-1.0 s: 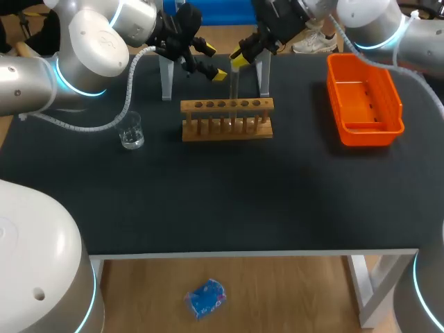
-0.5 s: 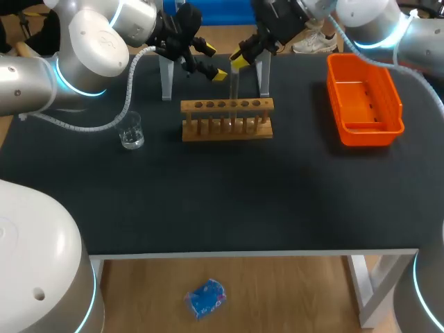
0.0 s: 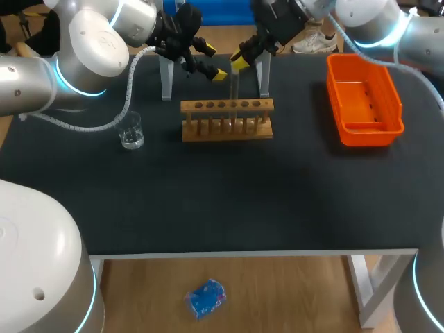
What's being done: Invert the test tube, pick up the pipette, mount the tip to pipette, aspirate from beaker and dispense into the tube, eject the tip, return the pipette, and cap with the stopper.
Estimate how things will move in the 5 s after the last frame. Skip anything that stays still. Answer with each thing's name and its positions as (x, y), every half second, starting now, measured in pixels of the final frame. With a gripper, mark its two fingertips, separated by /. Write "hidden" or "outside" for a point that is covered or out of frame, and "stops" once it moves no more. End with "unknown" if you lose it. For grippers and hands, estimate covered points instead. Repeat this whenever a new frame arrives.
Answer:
robot's right gripper: (232, 69)/(231, 66) (231, 70)/(231, 66) (236, 83)/(232, 67) (238, 67)/(232, 45) (233, 63)/(231, 57) (229, 59)/(229, 59) (227, 61)/(227, 61) (226, 63)/(226, 63) (227, 62)/(227, 62) (231, 53)/(231, 52) (259, 62)/(257, 53)

